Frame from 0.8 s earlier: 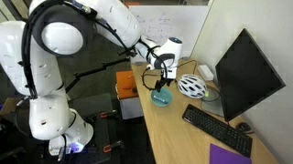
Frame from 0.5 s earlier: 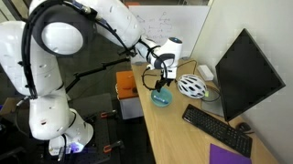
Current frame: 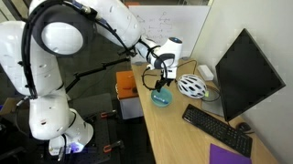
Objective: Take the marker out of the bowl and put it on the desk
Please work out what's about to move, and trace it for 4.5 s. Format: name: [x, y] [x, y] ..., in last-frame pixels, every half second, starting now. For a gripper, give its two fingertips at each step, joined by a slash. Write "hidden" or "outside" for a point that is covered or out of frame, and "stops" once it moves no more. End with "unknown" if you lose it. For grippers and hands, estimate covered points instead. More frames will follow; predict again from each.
blue marker: [161, 100] [161, 100] [161, 100] [161, 100] [162, 97] [163, 93] [171, 108] [178, 125] [178, 134] [178, 135]
gripper: [159, 92]/[168, 86] [159, 97]/[165, 90] [162, 101]/[166, 94] [162, 101]/[165, 96] [161, 102]/[163, 99] [163, 97]/[164, 96] [174, 101]/[176, 100] [178, 128]/[181, 128] [177, 136]/[180, 136] [179, 131]/[186, 131]

